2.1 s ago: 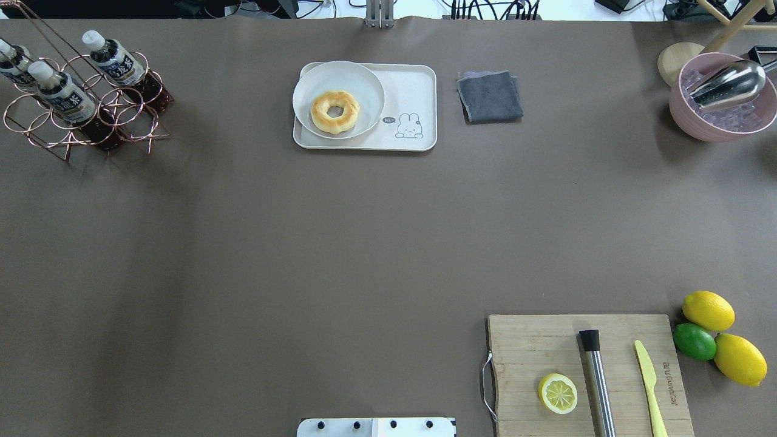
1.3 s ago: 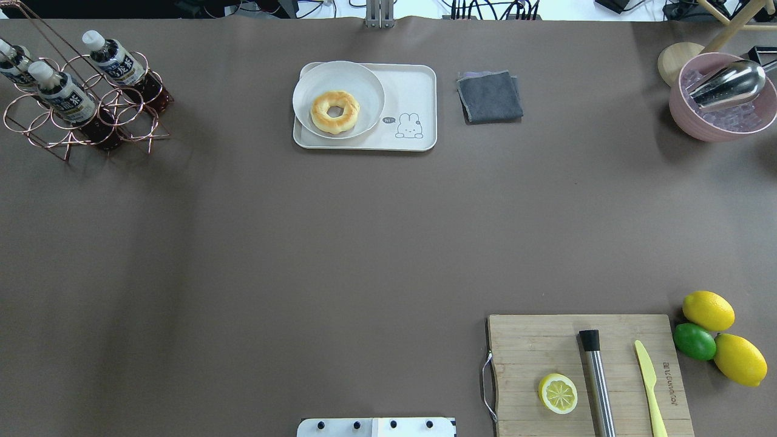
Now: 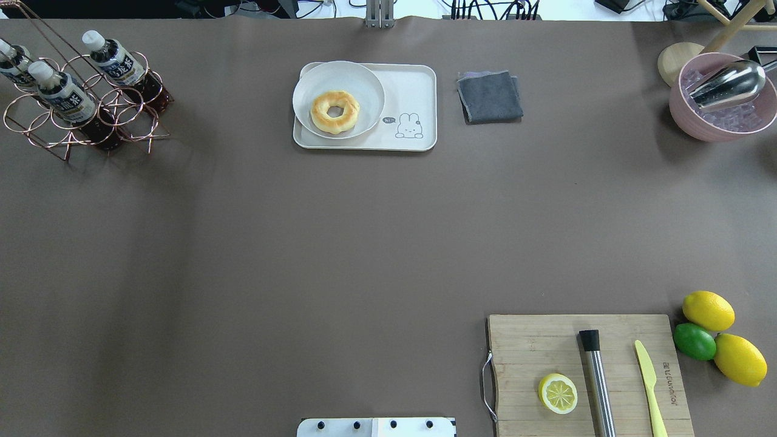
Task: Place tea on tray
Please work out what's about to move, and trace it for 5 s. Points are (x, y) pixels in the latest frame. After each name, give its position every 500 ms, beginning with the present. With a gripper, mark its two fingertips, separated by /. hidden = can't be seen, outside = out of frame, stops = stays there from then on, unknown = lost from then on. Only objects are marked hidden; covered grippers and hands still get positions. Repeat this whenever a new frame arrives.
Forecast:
robot's left gripper: outside outside outside outside outside outside outside outside/(8, 118) outside/(34, 103) outside/(39, 91) outside/(38, 79)

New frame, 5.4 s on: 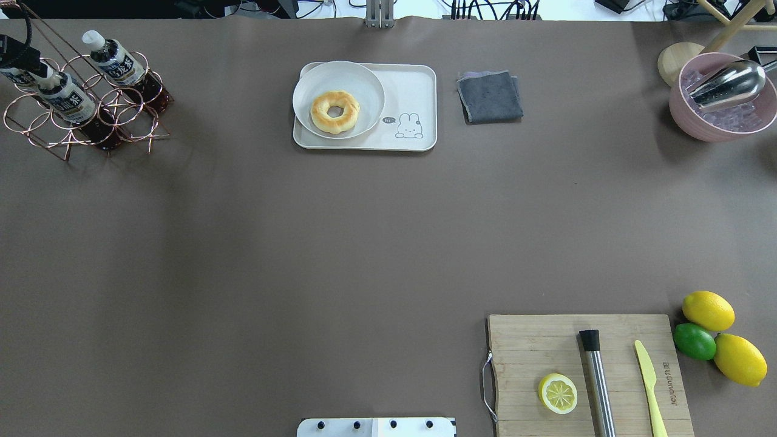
dark tea bottle with white cap: (78, 108) (78, 108) (78, 108) (78, 108) (78, 108) (78, 108) (78, 108) (69, 101) (54, 89) (37, 62) (55, 49)
robot's left gripper: outside/(48, 73) (8, 73)/(59, 74) (20, 75)/(65, 76) (23, 73)/(66, 75) (29, 70)/(70, 72) (30, 69)/(66, 71) (38, 70)/(58, 71) (25, 57)/(42, 58) outside outside (46, 7)/(70, 5)

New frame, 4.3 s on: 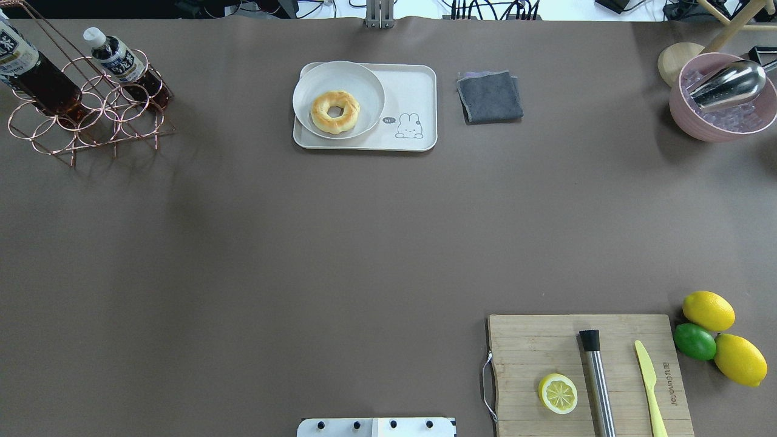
dark tea bottle with white cap: (29, 67) (47, 54) (135, 93) (254, 158) (321, 192) (359, 224) (368, 235) stops
robot's left gripper: outside outside (148, 76)/(171, 74) (260, 134)/(283, 131) (340, 187)/(361, 183) (357, 211)/(377, 208) (361, 209)/(381, 207) (352, 208)/(386, 204) (340, 204)/(399, 197) (267, 178)/(326, 180) (175, 176)/(234, 181)

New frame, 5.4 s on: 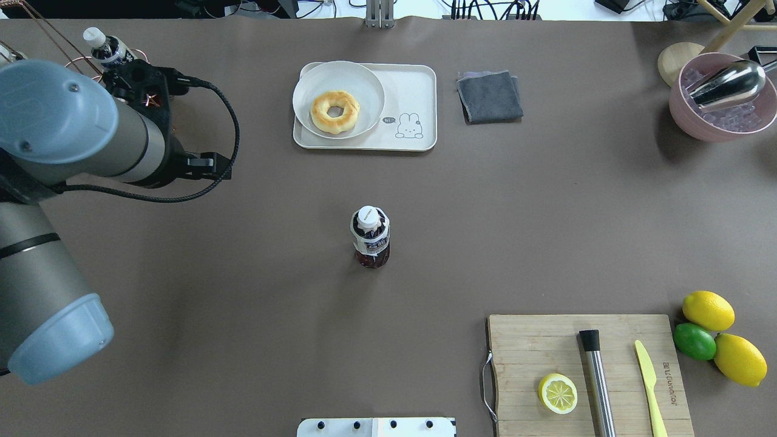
robot's left gripper: (123, 142)/(184, 142) (66, 123)/(128, 128) outside/(38, 118) outside outside outside outside outside stops
robot's right gripper: outside (735, 156)/outside (646, 149)/(705, 167) (542, 170)/(602, 190) (468, 199)/(532, 216) (396, 202)/(461, 218) (367, 210)/(430, 217) (349, 212)/(410, 212) (333, 209)/(392, 208) (339, 212)/(395, 211) (348, 221)/(391, 222)

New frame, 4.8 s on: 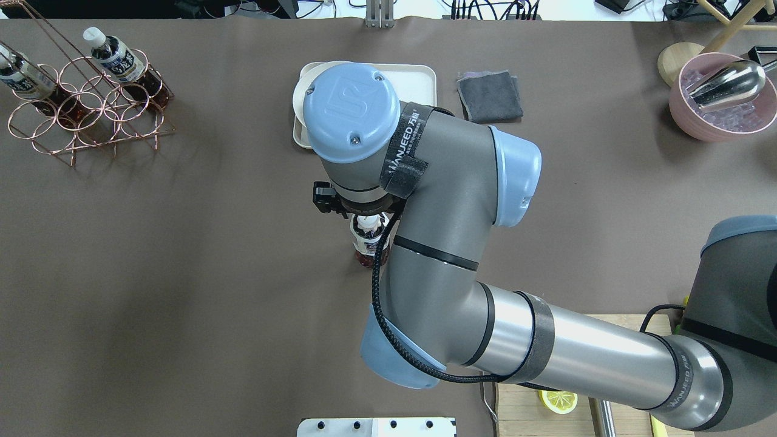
dark tea bottle with white cap: (370, 238) (370, 238) (373, 224) (395, 186) (422, 135) (424, 91) (419, 72) (417, 75) stops
robot's right gripper: (346, 218)/(393, 219) (356, 224)/(381, 224) (359, 204)/(380, 205) (403, 135)/(425, 137) (417, 86)/(437, 87) (418, 50)/(437, 51) (407, 41)/(425, 42) (405, 49)/(422, 50) (399, 51)/(421, 52) (379, 34)/(429, 35) (431, 60)/(486, 60)

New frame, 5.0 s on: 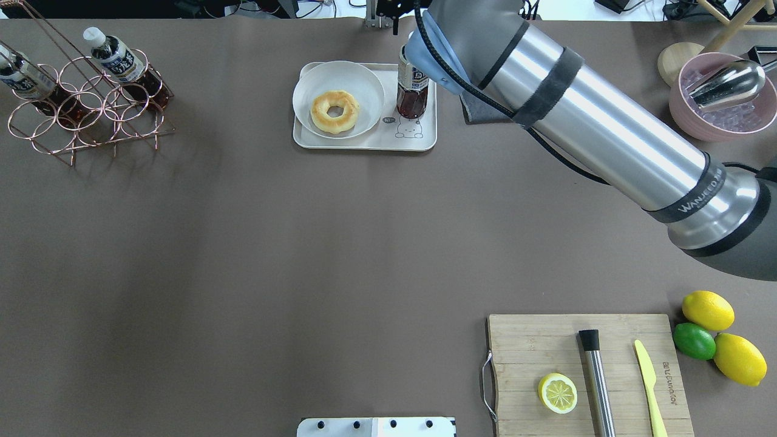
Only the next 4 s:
robot's right gripper: (422, 54)/(477, 55) (560, 104)/(616, 94) (746, 130)/outside outside outside stops

